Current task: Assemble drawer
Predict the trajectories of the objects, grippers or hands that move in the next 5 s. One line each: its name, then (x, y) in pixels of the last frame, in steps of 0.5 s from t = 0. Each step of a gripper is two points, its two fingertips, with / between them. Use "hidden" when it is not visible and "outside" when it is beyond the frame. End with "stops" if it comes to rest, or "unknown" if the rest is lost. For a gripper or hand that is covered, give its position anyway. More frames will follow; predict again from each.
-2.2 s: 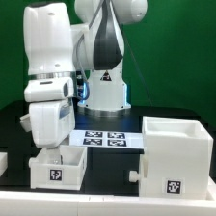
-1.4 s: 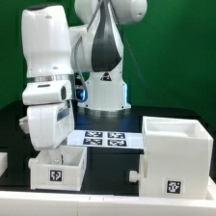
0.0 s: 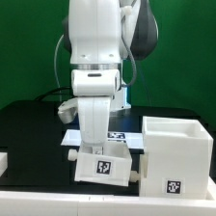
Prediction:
white drawer with knob: (103, 163) (105, 158) (109, 154) (115, 153) (119, 153) (121, 154) (120, 155) (122, 154) (121, 154) (119, 155) (120, 153)
gripper: (97, 157)/(97, 156) (98, 148)/(98, 147) (101, 144)/(101, 143) (108, 143)/(108, 142) (114, 145)/(113, 144) (114, 145)/(114, 144) (111, 147)/(111, 146) (113, 147)/(113, 146) (114, 145)/(114, 144) (104, 148)/(104, 147) (107, 149)/(107, 148)

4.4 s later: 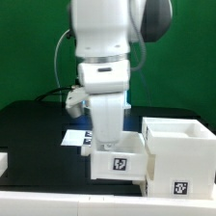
white drawer with knob: (119, 156) (120, 153) (122, 151) (124, 151) (126, 152) (127, 153) (129, 155) (139, 155) (145, 155) (143, 156) (143, 156)
gripper: (107, 148)/(107, 147) (107, 149)/(107, 148) (111, 142)/(111, 142) (113, 145)/(113, 144) (115, 147)/(115, 146) (117, 145)/(117, 144) (121, 148)/(121, 147) (130, 149)/(130, 148) (136, 148)/(136, 147) (132, 147)/(131, 140) (123, 128)/(122, 117)

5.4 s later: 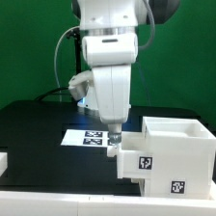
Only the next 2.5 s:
white drawer with knob: (143, 156) (160, 157) (163, 157) (163, 157) (169, 155) (168, 156)
gripper: (115, 145)/(113, 131) (139, 143)/(137, 131) (135, 142)/(134, 131) (121, 154)/(122, 140) (138, 156)/(137, 143) (123, 152)/(124, 140)

